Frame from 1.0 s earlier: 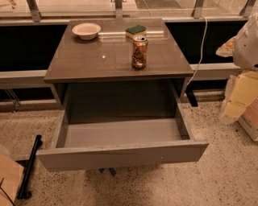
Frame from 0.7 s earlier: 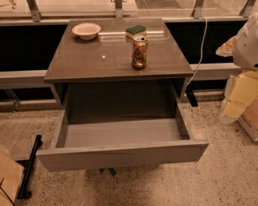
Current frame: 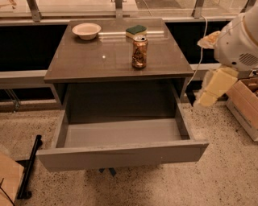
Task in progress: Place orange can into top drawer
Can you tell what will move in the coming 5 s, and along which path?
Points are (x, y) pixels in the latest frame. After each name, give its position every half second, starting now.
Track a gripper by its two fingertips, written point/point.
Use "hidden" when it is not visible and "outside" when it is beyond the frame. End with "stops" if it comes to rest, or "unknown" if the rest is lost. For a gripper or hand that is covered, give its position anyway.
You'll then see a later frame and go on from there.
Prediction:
orange can: (139, 52) (139, 52) (139, 52) (139, 52) (139, 52) (139, 52) (139, 52) (141, 52) (149, 54) (151, 69) (150, 86)
robot gripper: (196, 107)/(199, 44) (174, 93)/(183, 35) (162, 85)/(173, 32) (150, 89)/(166, 43) (135, 85)/(156, 45) (132, 74)/(154, 41) (127, 62)/(145, 38) (130, 57)/(143, 41) (138, 57)/(150, 43) (140, 72)/(152, 57) (139, 90)/(151, 75)

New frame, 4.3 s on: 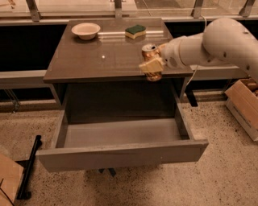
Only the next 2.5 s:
orange can: (152, 63) (151, 80) (149, 97) (150, 110) (152, 111) (155, 113)
robot gripper: (140, 67)/(152, 51) (139, 84)/(151, 69) (138, 101)/(150, 87) (138, 113)/(151, 100) (141, 114)/(153, 101) (144, 116)/(156, 103)

